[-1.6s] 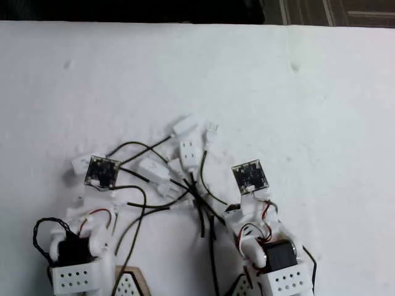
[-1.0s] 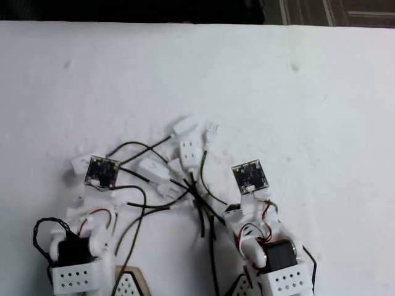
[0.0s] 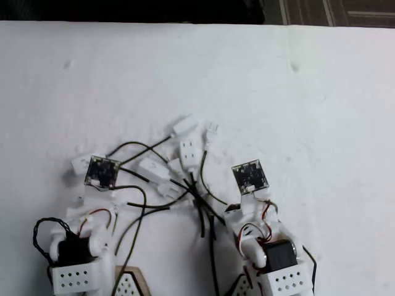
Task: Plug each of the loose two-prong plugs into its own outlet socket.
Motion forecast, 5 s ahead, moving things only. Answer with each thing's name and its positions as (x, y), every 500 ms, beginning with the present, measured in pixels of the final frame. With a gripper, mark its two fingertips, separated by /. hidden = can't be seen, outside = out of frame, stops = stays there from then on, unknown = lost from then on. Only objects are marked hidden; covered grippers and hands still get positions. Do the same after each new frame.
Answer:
white two-prong plug with curved black cord: (209, 151) (209, 151) (209, 151) (209, 151) (209, 151) (209, 151) (209, 151) (209, 151) (216, 151) (225, 150) (240, 158)
left gripper: (104, 191)/(109, 192) (95, 187)/(100, 188) (88, 184)/(93, 184) (89, 184)/(94, 184) (90, 184)/(95, 184) stops
right gripper: (232, 205)/(237, 204) (232, 205)/(237, 204) (233, 202)/(238, 201) (239, 187)/(245, 185) (215, 154)/(221, 152) (202, 142)/(213, 138) (203, 143)/(217, 138) (219, 143)/(235, 140) (224, 143)/(238, 141) (225, 144)/(238, 141) (240, 146)/(252, 145)

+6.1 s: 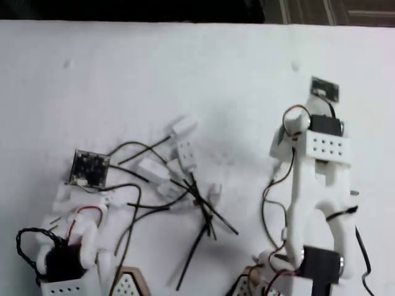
white two-prong plug with curved black cord: (275, 180) (275, 180) (275, 180) (275, 180) (276, 181) (278, 184) (285, 201) (272, 191) (254, 174) (236, 157) (231, 161)
right gripper: (280, 154)/(293, 157) (278, 163)/(286, 152) (278, 170)/(280, 153) (279, 173)/(279, 155) (281, 173)/(280, 156) (286, 176)/(284, 161) (293, 196)/(293, 182) (281, 193)/(284, 179) (264, 182)/(270, 170) (246, 171)/(257, 160) (237, 176)/(248, 165)

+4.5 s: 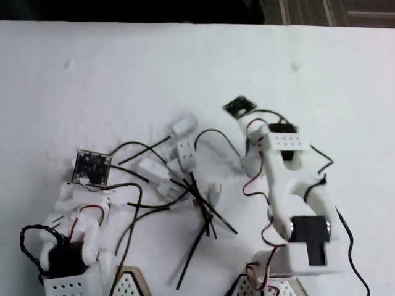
white two-prong plug with curved black cord: (236, 157) (231, 161) (231, 162) (231, 161) (231, 160) (228, 149) (214, 140) (191, 148) (167, 169) (173, 185) (202, 170)
left gripper: (94, 183)/(99, 183) (95, 183)/(100, 183) (95, 183)/(100, 183) (95, 183)/(100, 183) (95, 183)/(100, 183) (75, 158)/(80, 158) (78, 133)/(88, 134) (120, 138)/(140, 143) (157, 152)/(174, 165) (172, 168)/(188, 185) (147, 160)/(163, 169)
right gripper: (246, 171)/(257, 160) (237, 176)/(248, 165) (236, 176)/(248, 166) (236, 175)/(247, 165) (236, 174)/(247, 164) (237, 166)/(248, 157) (224, 164)/(235, 156) (196, 170)/(209, 163) (176, 189)/(188, 180) (180, 195)/(193, 183) (202, 179)/(215, 172)

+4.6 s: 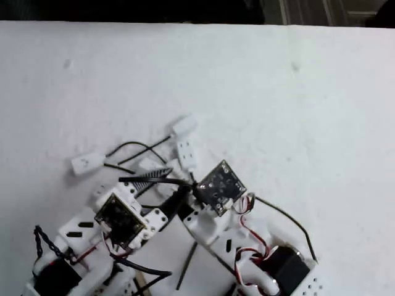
white two-prong plug with curved black cord: (173, 186) (209, 165) (243, 150) (259, 145) stops
white outlet socket with black cord: (190, 167) (190, 167) (190, 167) (190, 167) (187, 167) (183, 160) (166, 141) hidden hidden hidden hidden
white outlet socket with black cord: (164, 178) (164, 178) (164, 178) (164, 178) (164, 178) (162, 178) (150, 178) (133, 179) (133, 179) (133, 179) (134, 172)
white two-prong plug with curved black cord: hidden hidden (164, 212) (164, 212) (161, 212) (157, 211) (156, 210) (156, 212) (156, 212) (156, 212) (156, 197)
white two-prong plug with black cord: (186, 183) (186, 183) (186, 183) (186, 183) (184, 183) (180, 183) (168, 181) (147, 179) (147, 179) (147, 179) hidden
left gripper: (173, 169)/(189, 186) (140, 158)/(156, 164) (136, 147)/(155, 150) (165, 145)/(188, 151) (173, 151)/(193, 155) (174, 143)/(190, 147) (162, 125)/(175, 131) (120, 145)/(131, 157) (114, 194)/(118, 208) (128, 199)/(131, 213) (130, 186)/(136, 201)
right gripper: (180, 196)/(193, 184) (208, 174)/(221, 169) (234, 158)/(247, 159) (249, 155)/(261, 157) (249, 157)/(262, 158) stops

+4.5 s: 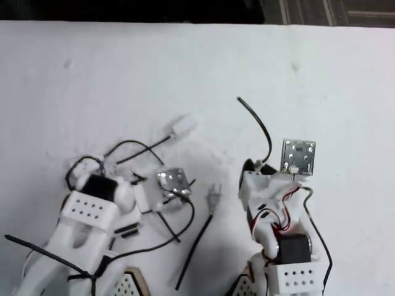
white two-prong plug with curved black cord: (259, 148) (259, 148) (259, 148) (259, 148) (259, 148) (258, 148) (255, 149) (253, 149) (249, 151) stops
white outlet socket with black cord: hidden hidden hidden hidden hidden hidden hidden (152, 207) (152, 206) (149, 203) (147, 201)
white outlet socket with black cord: (133, 179) (134, 172) (136, 165) (137, 158) (131, 157) stops
white two-prong plug with curved black cord: (156, 212) (156, 197) (156, 183) (157, 169) stops
white two-prong plug with black cord: (147, 179) hidden hidden hidden hidden hidden hidden hidden hidden hidden (142, 157)
left gripper: (128, 199)/(131, 213) (130, 186)/(136, 201) (132, 174)/(141, 190) (133, 162)/(146, 178) (134, 174)/(147, 190) (135, 173)/(151, 188) (141, 170)/(160, 187) (146, 179)/(165, 197) (139, 183)/(156, 202) (131, 180)/(149, 196) (125, 176)/(143, 189)
right gripper: (249, 159)/(261, 161) (249, 159)/(261, 161) (249, 159)/(261, 161) (249, 159)/(261, 161) (249, 159)/(261, 161) (248, 159)/(260, 161) (245, 160)/(258, 162) (243, 160)/(256, 162) (240, 162)/(252, 164) stops

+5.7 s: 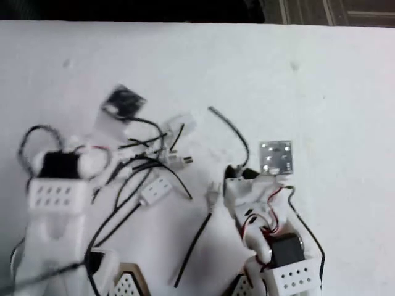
white two-prong plug with curved black cord: (237, 155) (184, 172) (155, 178) (151, 174) (151, 170) (152, 168) (153, 168) (154, 169) (149, 176) (148, 179) (153, 176)
left gripper: (94, 172)/(110, 182) (67, 185)/(84, 188) (55, 192)/(72, 192) stops
right gripper: (229, 165)/(241, 166) (184, 179)/(197, 175) (158, 184)/(172, 178) (154, 182)/(167, 175) (154, 178)/(167, 172) (154, 174)/(167, 169) (155, 175)/(168, 170) (157, 177)/(169, 172) (156, 182)/(168, 176) (157, 183)/(168, 176) (160, 178)/(172, 173)

